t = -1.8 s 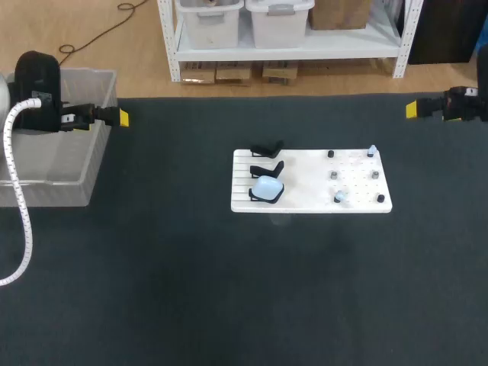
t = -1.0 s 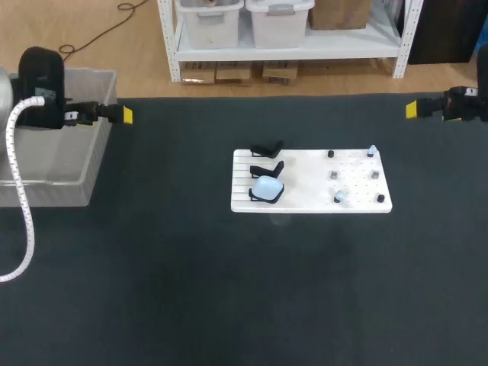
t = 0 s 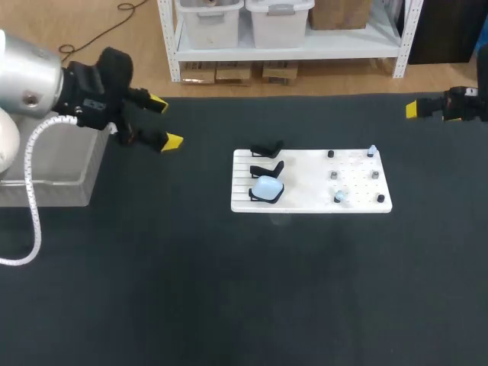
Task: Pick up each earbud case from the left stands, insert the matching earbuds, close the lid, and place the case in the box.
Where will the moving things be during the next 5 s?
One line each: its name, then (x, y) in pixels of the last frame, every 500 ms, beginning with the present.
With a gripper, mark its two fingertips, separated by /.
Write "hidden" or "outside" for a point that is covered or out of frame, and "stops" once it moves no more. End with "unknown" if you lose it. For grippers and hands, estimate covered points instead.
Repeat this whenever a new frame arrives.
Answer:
robot's left gripper: (164, 109)/(178, 141) (199, 129)/(200, 164) (218, 151)/(218, 188) (236, 164)/(236, 198) (248, 169)/(249, 197) (254, 172)/(255, 199) (259, 172)/(261, 199) (262, 175)/(263, 201) (263, 180)/(264, 199) (266, 179)/(266, 197) (266, 185)/(266, 193)

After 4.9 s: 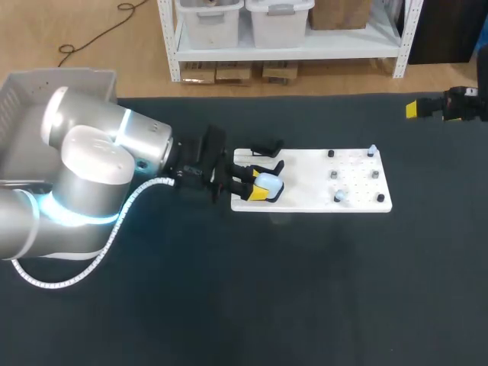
light blue earbud case: (268, 185) (264, 170) (260, 155) (255, 140) (255, 140) (254, 141) (252, 144) (247, 147) stops
robot's left gripper: (266, 185)/(266, 193) (264, 161)/(264, 169) (259, 139)/(258, 148) (256, 138)/(256, 148) (258, 137)/(258, 147) (256, 140)/(256, 150) (254, 144)/(253, 154) (249, 146)/(248, 156) stops
robot's right gripper: (409, 114)/(443, 116) (409, 114)/(443, 116) (409, 114)/(443, 116) (409, 114)/(443, 116) (409, 114)/(443, 116) (405, 117)/(439, 118) (379, 133)/(411, 126) (341, 145)/(376, 137) (306, 156)/(345, 145) (273, 162)/(315, 151) (251, 165)/(293, 154)

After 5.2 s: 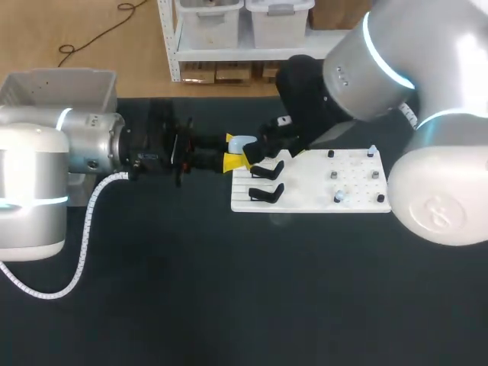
robot's right gripper: (249, 164)/(290, 153) (247, 159)/(289, 150) (248, 156)/(290, 146) (248, 148)/(290, 139) (265, 122)/(307, 109) (333, 128)/(378, 106) (355, 141)/(397, 121) (364, 151)/(398, 136) (366, 156)/(390, 145) (369, 155)/(388, 147) (367, 155)/(385, 147)

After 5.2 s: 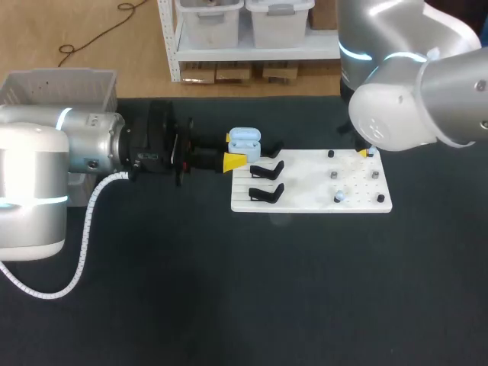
light blue earbud: (372, 150) (372, 150) (372, 150) hidden hidden (370, 133) (355, 128) (331, 118) (321, 122) (309, 128) (290, 130)
robot's right gripper: (366, 154)/(385, 146) (367, 155)/(384, 148) (367, 156)/(382, 150) (369, 157)/(380, 152) (371, 156)/(378, 153) (369, 146)/(376, 143) (361, 138)/(369, 136) (324, 122)/(333, 119) (324, 123)/(333, 120) (295, 129)/(305, 130) (276, 132)/(286, 133)

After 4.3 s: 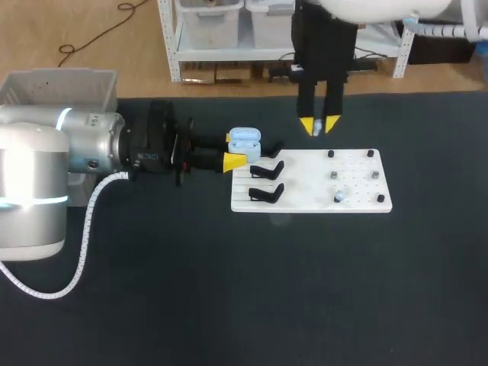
light blue earbud: (317, 127) (297, 129) (278, 131) (259, 130) (251, 131) (250, 132) (249, 133) (250, 135) (251, 136) (251, 139) (252, 142)
robot's right gripper: (314, 132)/(324, 131) (280, 134)/(290, 135) (274, 132)/(284, 132) (251, 133)/(261, 133) (246, 132)/(255, 131) (242, 133)/(252, 133) (246, 136)/(256, 136) (247, 140)/(257, 140) (249, 140)/(258, 140) (248, 142)/(258, 142) (234, 137)/(261, 138)

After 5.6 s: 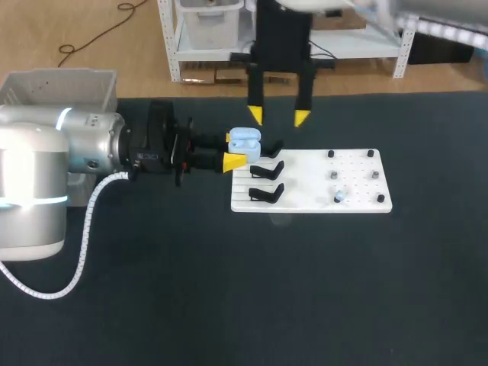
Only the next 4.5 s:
robot's right gripper: (266, 123)/(296, 125) (322, 139)/(350, 144) (331, 166)/(358, 172) (337, 184)/(361, 190) (334, 197)/(357, 203) (330, 194)/(352, 202) (328, 193)/(348, 201) (332, 194)/(350, 203) (334, 197)/(348, 203) (337, 199)/(344, 202)

